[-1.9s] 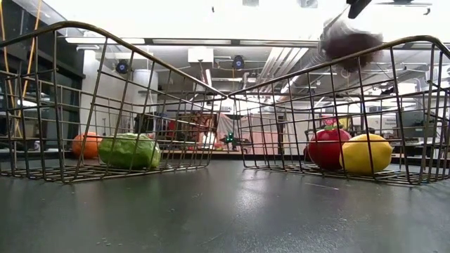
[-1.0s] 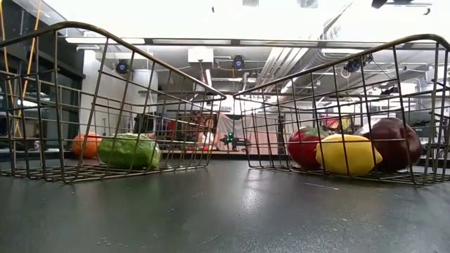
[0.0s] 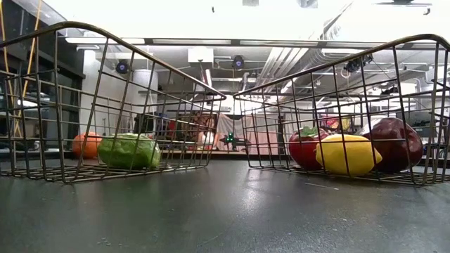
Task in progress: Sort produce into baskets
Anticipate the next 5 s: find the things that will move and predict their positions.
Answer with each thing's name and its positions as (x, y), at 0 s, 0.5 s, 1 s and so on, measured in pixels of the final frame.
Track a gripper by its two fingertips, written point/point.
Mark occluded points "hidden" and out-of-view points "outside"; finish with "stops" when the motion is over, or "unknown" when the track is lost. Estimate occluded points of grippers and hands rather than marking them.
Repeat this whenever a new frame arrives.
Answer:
thin red chili pepper: hidden hidden hidden (209, 15) (159, 102) hidden hidden hidden hidden hidden hidden
right gripper: outside outside outside (214, 6)/(200, 0) (190, 18)/(174, 1) (230, 33)/(217, 22) (258, 39)/(249, 34) (263, 38)/(254, 33) (269, 37)/(259, 32) outside outside

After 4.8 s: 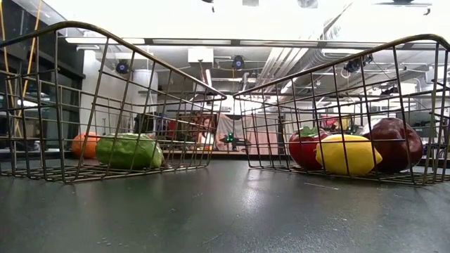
red tomato: (310, 148) (315, 147) (319, 147) (323, 146) stops
yellow lemon: (348, 155) (357, 155) (366, 155) (370, 155) stops
red and green pepper: hidden hidden hidden hidden hidden hidden hidden hidden (125, 100) (72, 154) (72, 157)
left gripper: outside outside outside outside outside outside outside outside (95, 51)/(124, 73) (115, 69)/(140, 81) (135, 106)/(158, 105)

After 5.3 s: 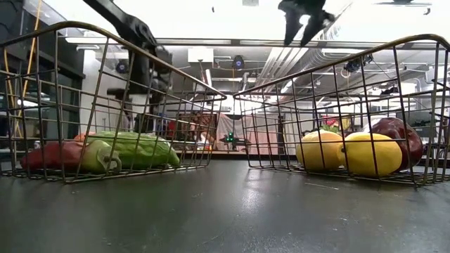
green bell pepper: hidden hidden hidden hidden hidden hidden hidden hidden hidden (139, 139) (162, 89)
left gripper: (128, 126)/(153, 128) (118, 137)/(149, 138) (118, 139)/(149, 140) (119, 141)/(149, 142) (121, 144)/(150, 145) (122, 147)/(150, 147) (119, 150)/(148, 150) (120, 150)/(147, 151) (124, 149)/(148, 150) (127, 141)/(150, 142) (150, 91)/(171, 85)
right gripper: (302, 46)/(286, 46) (279, 65)/(264, 62) (274, 67)/(258, 63) (274, 67)/(258, 63) (274, 67)/(258, 63) (274, 67)/(258, 63) (274, 67)/(258, 63) (275, 67)/(258, 63) (275, 67)/(258, 63) (277, 69)/(260, 64) (281, 68)/(265, 66)

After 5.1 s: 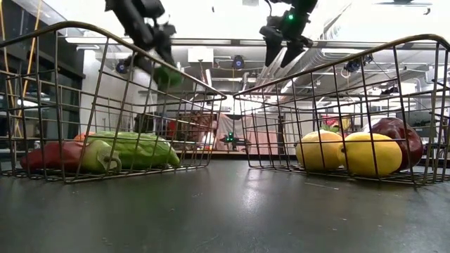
yellow lemon: (370, 155) (370, 155) (370, 155) (370, 155) (370, 155) (370, 155) (379, 155) (401, 155) (415, 155) stops
round yellow-orange fruit: (321, 150) (321, 150) (321, 150) (321, 150) (321, 150) (321, 150) (329, 149) (349, 144) (355, 147) stops
green bell pepper: (167, 76) (198, 12) (128, 1) (131, 25) (225, 49) (276, 60) (290, 76) (300, 143) (306, 145) stops
left gripper: (156, 79)/(176, 72) (161, 33)/(205, 7) (98, 0)/(144, 0) (123, 25)/(143, 8) (207, 55)/(227, 43) (263, 69)/(281, 57) (279, 54)/(296, 37) (294, 46)/(302, 20) (219, 70)/(229, 49) (183, 74)/(198, 49) (177, 73)/(192, 50)
right gripper: (282, 67)/(266, 67) (289, 72)/(275, 72) (287, 72)/(274, 71) (287, 72)/(274, 72) (300, 59)/(289, 53) (311, 47)/(298, 39) (311, 46)/(298, 39) (311, 46)/(298, 39) (317, 84)/(302, 84) (322, 118)/(305, 118) (327, 126)/(308, 126)

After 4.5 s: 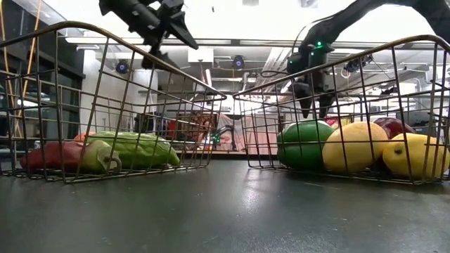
red apple: hidden hidden hidden hidden hidden hidden hidden hidden (305, 59) (339, 46) (342, 112)
left gripper: (183, 74)/(198, 49) (177, 73)/(192, 50) (171, 73)/(187, 52) (168, 74)/(185, 53) (167, 74)/(185, 53) (167, 74)/(185, 53) (168, 74)/(186, 52) (168, 73)/(187, 50) (169, 70)/(189, 47) (176, 64)/(193, 40) (177, 63)/(195, 39)
right gripper: (322, 118)/(305, 118) (327, 126)/(308, 126) (332, 133)/(311, 133) (333, 141)/(310, 141) (332, 145)/(308, 145) (331, 149)/(307, 149) (330, 150)/(307, 150) (325, 126)/(305, 121) (314, 67)/(300, 49) (349, 67)/(333, 32) (338, 76)/(332, 44)

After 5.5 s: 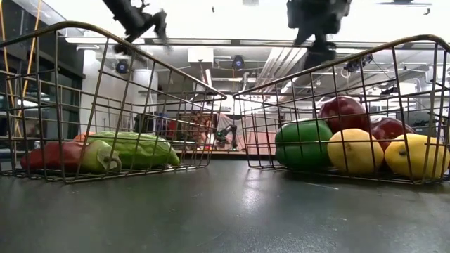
small orange: (87, 145) (87, 145) (87, 145) (84, 145) (80, 144) (78, 143) (81, 141) (118, 117) (201, 63) (251, 49) (281, 41)
left gripper: (138, 63)/(169, 51) (98, 117)/(123, 121) (90, 135)/(118, 138) (80, 137)/(104, 144) (76, 137)/(97, 145) (74, 137)/(91, 145) (76, 135)/(93, 143) (104, 112)/(130, 118) (171, 62)/(214, 59) (233, 54)/(265, 39) (271, 49)/(296, 27)
right gripper: (305, 70)/(294, 46) (281, 67)/(270, 46) (283, 69)/(271, 51) (283, 69)/(272, 53) (283, 69)/(273, 56) (285, 70)/(273, 58) (285, 69)/(274, 59) (287, 69)/(274, 62) (296, 67)/(281, 63) (306, 49)/(291, 39) (312, 39)/(297, 24)

